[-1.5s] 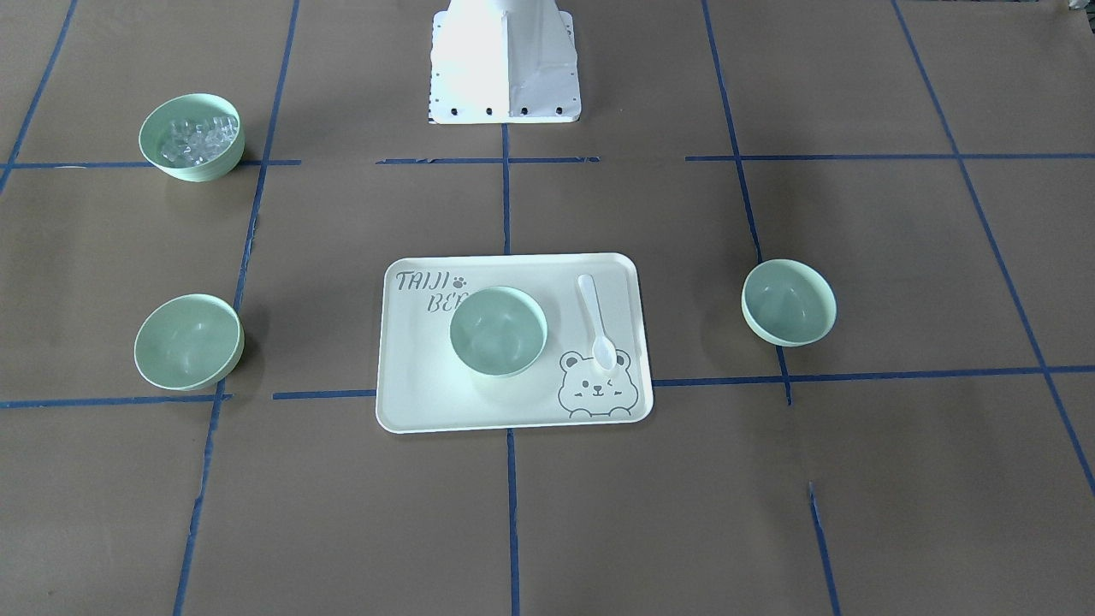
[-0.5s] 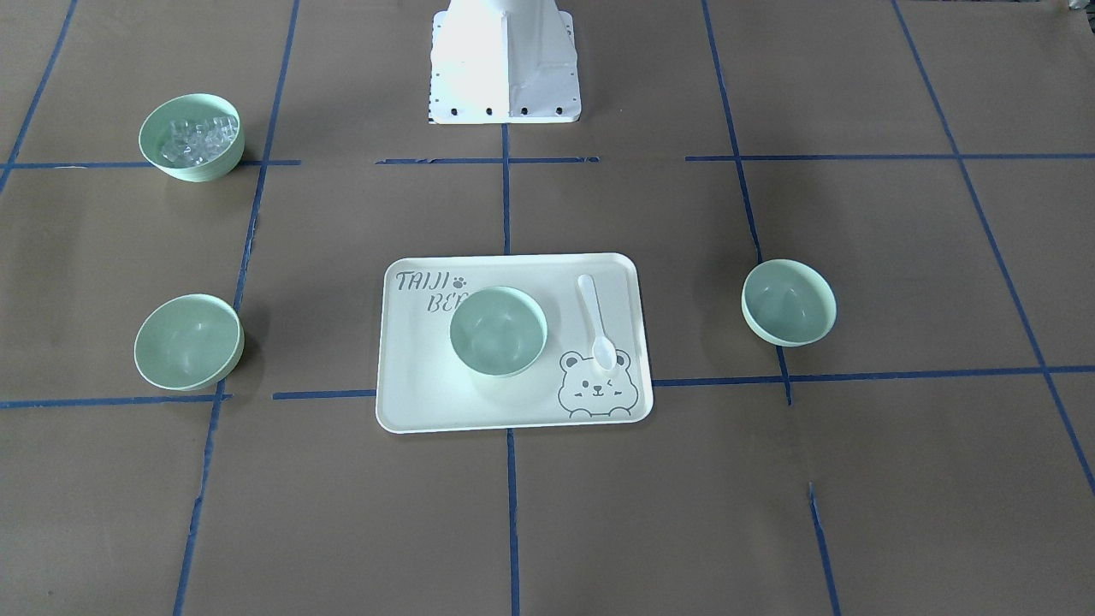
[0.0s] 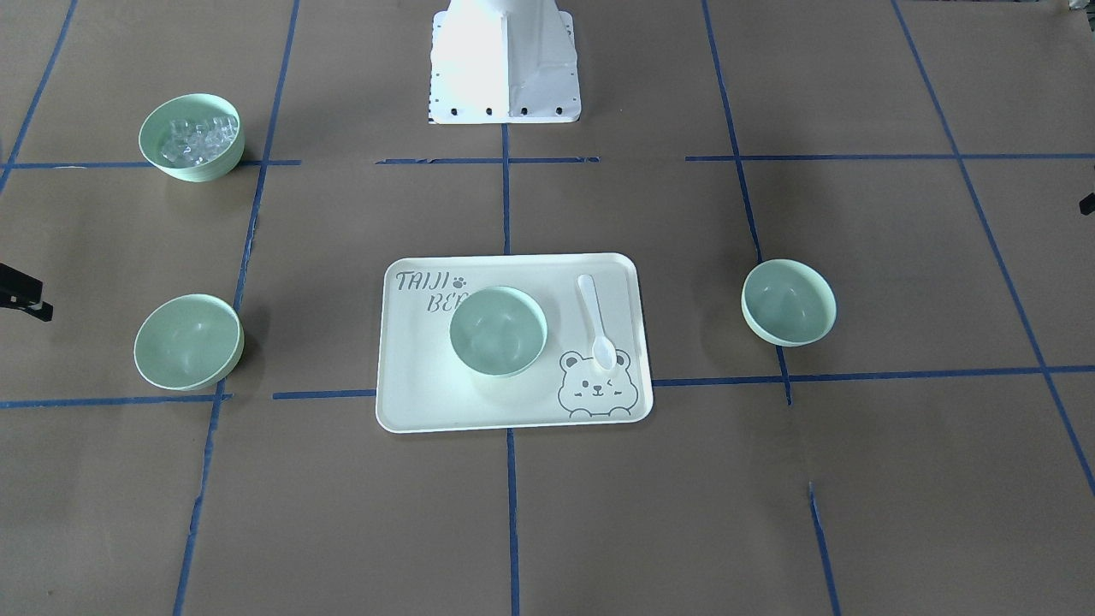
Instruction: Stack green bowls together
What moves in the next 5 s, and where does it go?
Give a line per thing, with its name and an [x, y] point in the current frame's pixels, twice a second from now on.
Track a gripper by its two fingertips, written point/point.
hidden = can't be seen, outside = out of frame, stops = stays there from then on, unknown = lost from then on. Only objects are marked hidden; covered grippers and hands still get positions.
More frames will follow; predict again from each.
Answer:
green bowl: [188, 342] [188, 342] [188, 342] [188, 342] [245, 322] [301, 301] [393, 293] [477, 292] [492, 308] [498, 313] [499, 319]
robot's left gripper: outside/[1086, 212] outside/[1077, 214] outside/[1077, 215] outside/[1077, 214] outside/[1078, 216] outside/[1058, 230] outside/[1037, 237] stops
robot's right gripper: [47, 316]/outside [141, 335]/[82, 343] [176, 338]/[118, 347] [179, 346]/[145, 352] [165, 345]/[162, 345] [248, 315]/[244, 315] [396, 291]/[393, 292] [443, 297]/[440, 297] [457, 310]/[454, 310] [463, 313]/[460, 313] [478, 318]/[449, 313]

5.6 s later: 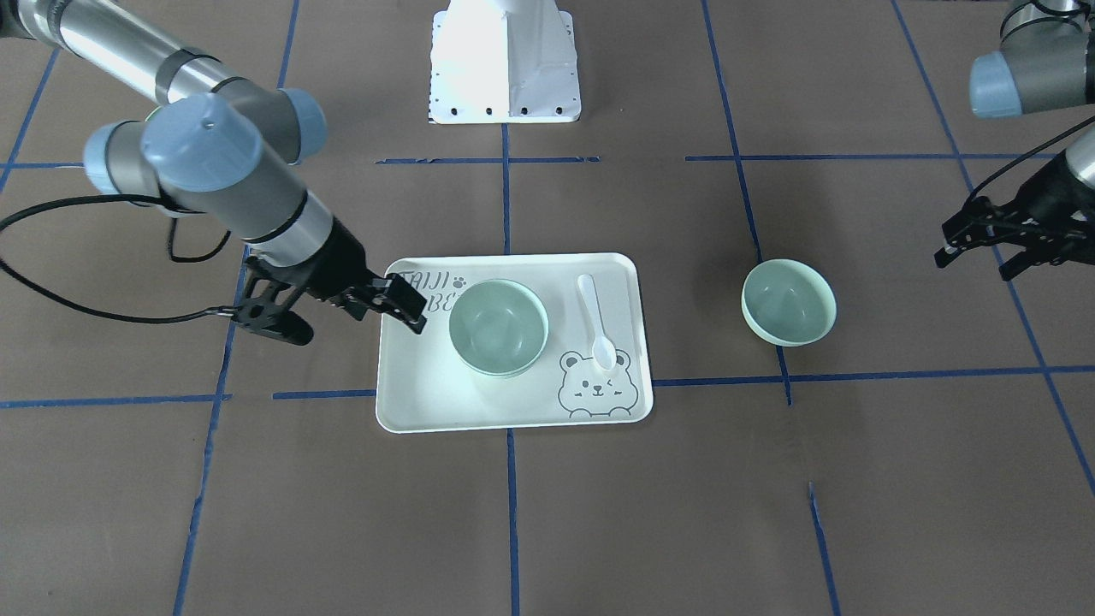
green bowl: [789, 303] [789, 303] [789, 303] [755, 304] [694, 305] [632, 306] [568, 306] [503, 306] [485, 311] [494, 319] [500, 323]
robot's left gripper: [989, 281]/[929, 270] [903, 300]/[845, 295] [856, 316]/[802, 314] [835, 317]/[809, 317] [806, 310]/[803, 310] [687, 312]/[684, 312] [561, 316]/[558, 317] [527, 309]/[524, 310] [534, 317]/[531, 317] [544, 321]/[539, 321] [589, 319]/[534, 321]
robot's right gripper: [403, 329]/[349, 318] [319, 331]/[264, 324] [311, 331]/[256, 325] [310, 331]/[256, 325] [312, 331]/[257, 325] [266, 335]/[211, 330] [215, 333]/[158, 332] stops

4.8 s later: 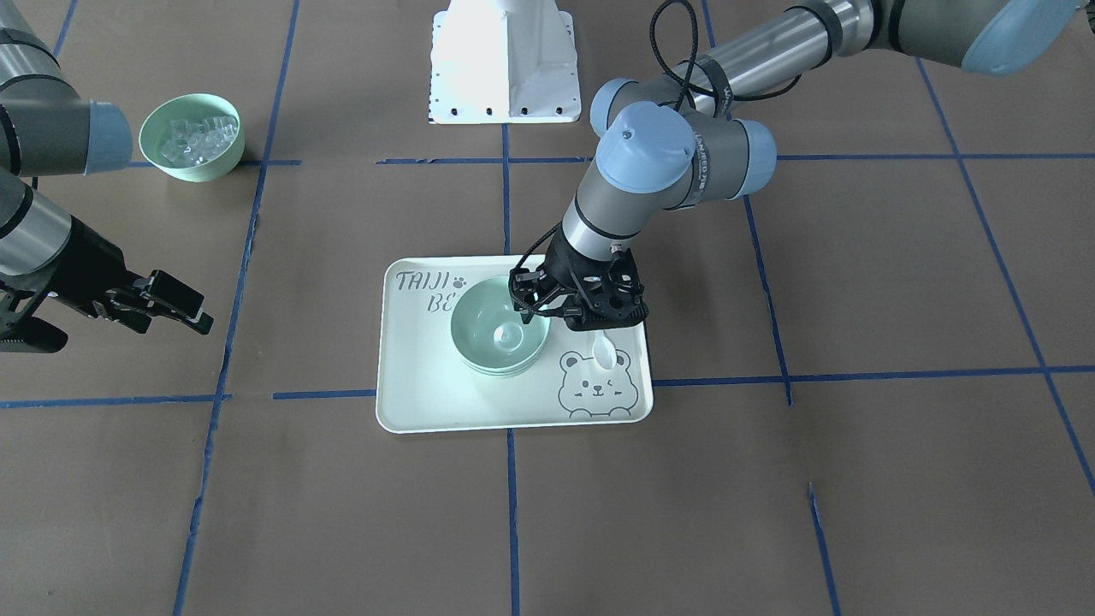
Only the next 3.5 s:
robot's left gripper: [561, 320]/[524, 322] [657, 315]/[596, 310] [831, 316]/[765, 299] [1080, 307]/[1001, 283] outside outside outside outside
robot's right gripper: [211, 328]/[154, 328] [187, 334]/[129, 332] [84, 339]/[15, 344] outside outside outside stops

